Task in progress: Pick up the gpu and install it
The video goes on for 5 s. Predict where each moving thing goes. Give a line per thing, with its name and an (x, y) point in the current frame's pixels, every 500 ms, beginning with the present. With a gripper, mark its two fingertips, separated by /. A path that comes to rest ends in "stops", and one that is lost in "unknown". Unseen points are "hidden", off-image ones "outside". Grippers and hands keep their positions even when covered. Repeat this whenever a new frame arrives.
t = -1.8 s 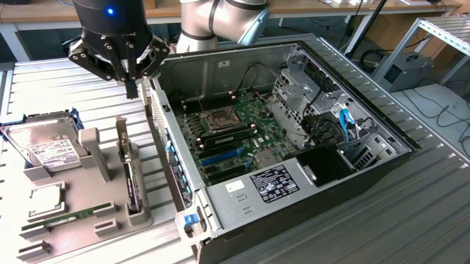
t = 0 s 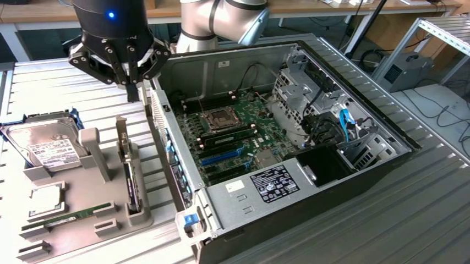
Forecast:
gripper: (135, 98)/(135, 98) (136, 100)/(135, 100) (136, 101)/(135, 101) (136, 102)/(136, 102) (136, 103)/(136, 103) (138, 109)/(138, 109) (141, 119)/(141, 119) (143, 126)/(143, 126) (144, 127)/(143, 127) stops

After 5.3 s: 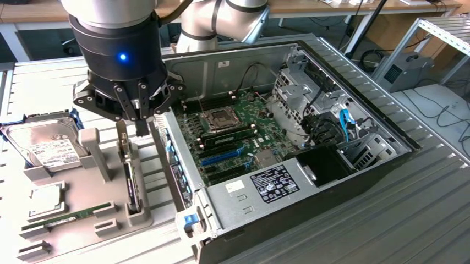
gripper: (145, 132)/(144, 132) (145, 133)/(145, 133) (146, 135)/(145, 136) (146, 136)/(145, 136) (146, 136)/(145, 136) (146, 136)/(145, 136) (147, 136)/(144, 137) (157, 134)/(134, 138) stops

